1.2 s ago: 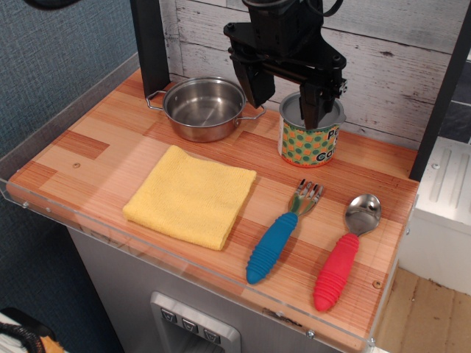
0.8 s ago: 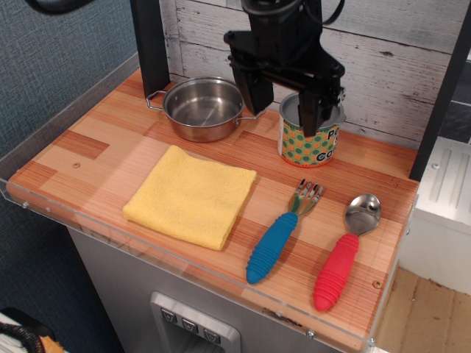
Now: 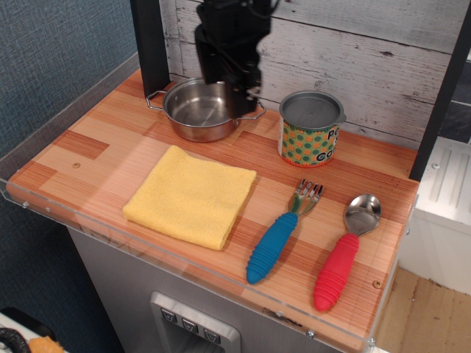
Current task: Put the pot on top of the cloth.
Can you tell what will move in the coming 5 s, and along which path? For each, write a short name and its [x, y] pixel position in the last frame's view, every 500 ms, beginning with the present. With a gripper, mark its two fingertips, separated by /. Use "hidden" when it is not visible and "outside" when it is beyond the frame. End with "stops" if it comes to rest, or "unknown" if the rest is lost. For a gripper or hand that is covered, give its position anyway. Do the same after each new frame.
small steel pot: [204, 110] [204, 110] [204, 110] [204, 110] [204, 110] [202, 107] [197, 104] [187, 93] [174, 89] [157, 110] [169, 138]
black robot gripper: [210, 82]/[237, 115] [207, 79]/[225, 110] [206, 97]/[222, 126] [205, 111]/[222, 139] [207, 121]/[221, 144] [208, 126]/[217, 143] [204, 124]/[210, 136] [195, 113]/[201, 125] [184, 114]/[190, 126] [169, 138]/[176, 151] [179, 165]/[186, 178]

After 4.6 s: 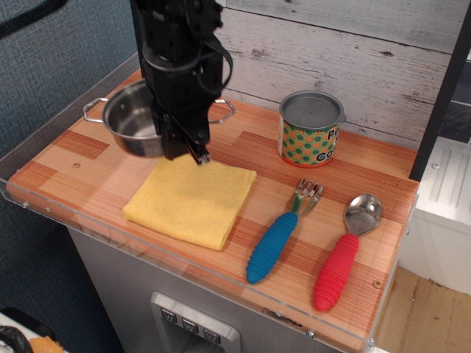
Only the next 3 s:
small steel pot: [155, 118] [172, 143] [185, 175] [185, 176] [184, 181] stops
black robot gripper: [167, 146]/[174, 159] [182, 170]/[189, 183] [194, 200]/[201, 213] [194, 202]/[201, 215] [185, 204]/[199, 229] [178, 184]/[204, 208] [171, 163]/[209, 188]

